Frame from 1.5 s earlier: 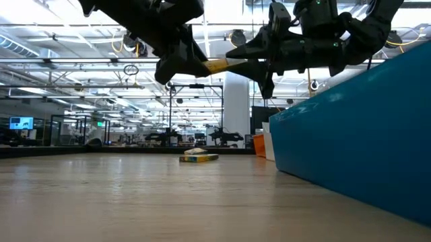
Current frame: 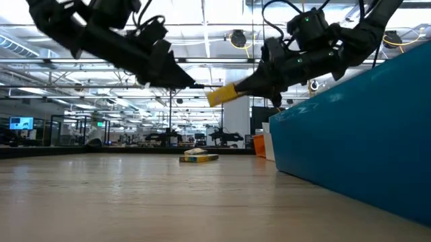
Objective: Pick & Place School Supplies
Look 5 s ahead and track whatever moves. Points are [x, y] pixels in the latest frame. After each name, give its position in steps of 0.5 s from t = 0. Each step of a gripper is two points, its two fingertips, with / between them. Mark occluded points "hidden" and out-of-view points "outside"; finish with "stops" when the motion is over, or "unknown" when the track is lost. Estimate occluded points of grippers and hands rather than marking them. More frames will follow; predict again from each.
yellow crayon box: [196, 153] [196, 153] [196, 153] [196, 153] [196, 153] [196, 153] [197, 153] [197, 153] [197, 153] [192, 152] [186, 152]
robot's left gripper: [188, 85]/[196, 81] [178, 103]/[187, 96] [179, 102]/[187, 95] [178, 102]/[187, 95] [178, 103]/[187, 95] [183, 121]/[197, 114] [190, 155]/[208, 153] [181, 154]/[194, 161] [192, 126]/[209, 125] [188, 145]/[205, 146] [152, 153]/[163, 161]
robot's right gripper: [238, 89]/[239, 90] [279, 106]/[280, 106] [285, 120]/[287, 120] [282, 119]/[286, 118] [274, 117]/[277, 117] [265, 111]/[267, 112] [261, 109]/[264, 110] [263, 112]/[266, 113] stops

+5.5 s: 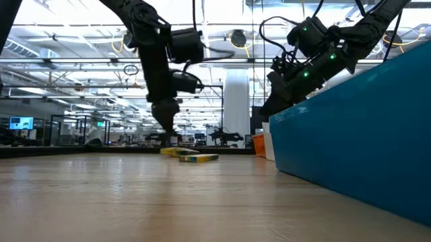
yellow crayon box: [180, 152] [181, 152] [183, 152] [175, 153] [163, 154] [165, 154] [166, 154] [166, 154] [165, 153] [167, 147] [186, 121]
robot's left gripper: [167, 124]/[170, 134] [184, 140]/[176, 149] [178, 153]/[172, 158] [158, 157]/[154, 158] [165, 140]/[153, 141] [165, 159]/[151, 161] [151, 161]/[141, 163] [146, 161]/[135, 163] [146, 162]/[135, 163] [153, 159]/[149, 162] [182, 123]/[181, 129]
robot's right gripper: [264, 113]/[266, 114] [262, 112]/[264, 113] [262, 112]/[264, 113] [262, 112]/[264, 113] [262, 112]/[264, 113] [261, 111]/[263, 113] [262, 112]/[264, 113] [262, 112]/[264, 114] [262, 112]/[264, 114] [262, 112]/[264, 114] [252, 98]/[254, 100]

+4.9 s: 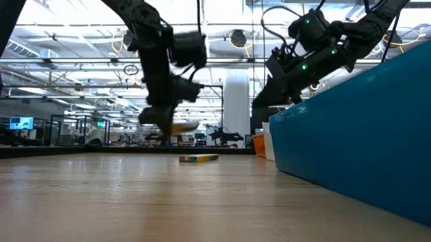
yellow crayon box: [179, 128] [212, 93] [211, 90] [212, 91] [218, 91] [221, 93] [224, 95] [226, 95] hidden hidden hidden
robot's left gripper: [170, 133]/[168, 137] [206, 97]/[206, 103] [208, 95]/[207, 102] [209, 97]/[209, 103] [216, 95]/[216, 102] [216, 95]/[217, 102] [217, 89]/[219, 98] [225, 67]/[232, 83] [222, 101]/[229, 104] [218, 112]/[226, 116] [216, 122]/[225, 125]
robot's right gripper: [256, 104]/[258, 106] [237, 94]/[239, 97] [230, 84]/[235, 97] [228, 78]/[234, 92] [223, 74]/[229, 88] [226, 82]/[230, 90] [227, 85]/[229, 88] [241, 94]/[243, 96] [279, 112]/[282, 112] [284, 120]/[288, 119] [275, 116]/[287, 116]

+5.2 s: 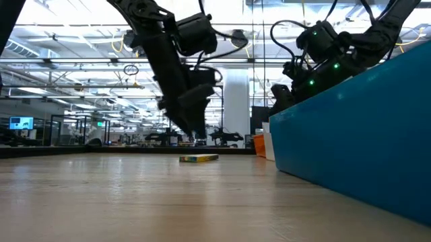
yellow crayon box: [199, 158] [198, 158] [197, 158] [192, 148] [201, 108] [226, 88] [238, 79] [240, 79] [237, 77] [242, 86] [251, 99]
robot's left gripper: [195, 136]/[206, 138] [189, 156]/[205, 161] [173, 162]/[189, 168] [179, 162]/[186, 166] [190, 108]/[191, 117] [217, 85]/[217, 97] [228, 74]/[229, 86] [228, 74]/[229, 86] [234, 61]/[237, 71] [243, 23]/[246, 19] [188, 27]/[190, 17]
robot's right gripper: [273, 114]/[285, 114] [271, 111]/[281, 112] [270, 111]/[281, 112] [270, 111]/[281, 112] [256, 97]/[264, 105] [250, 73]/[253, 90] [248, 74]/[250, 90] [248, 77]/[249, 85] [248, 75]/[248, 77] [248, 75]/[248, 77] [267, 95]/[268, 96]

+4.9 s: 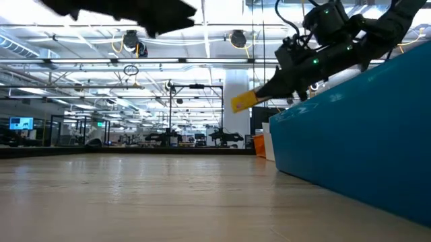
robot's left gripper: [198, 20]/[200, 10] [167, 37]/[169, 27] [166, 39]/[169, 29] [163, 33]/[165, 21] [125, 38]/[122, 29] [105, 58]/[102, 49] [101, 72]/[98, 63] [103, 84]/[101, 77] stops
robot's right gripper: [259, 95]/[260, 96] [284, 113]/[285, 112] [282, 121]/[286, 121] [282, 107]/[289, 108] [308, 64]/[310, 71] [325, 71]/[325, 79] [333, 74]/[330, 82] [328, 78]/[324, 86] [337, 78]/[328, 86] [346, 75]/[334, 82] [346, 75]/[334, 83]

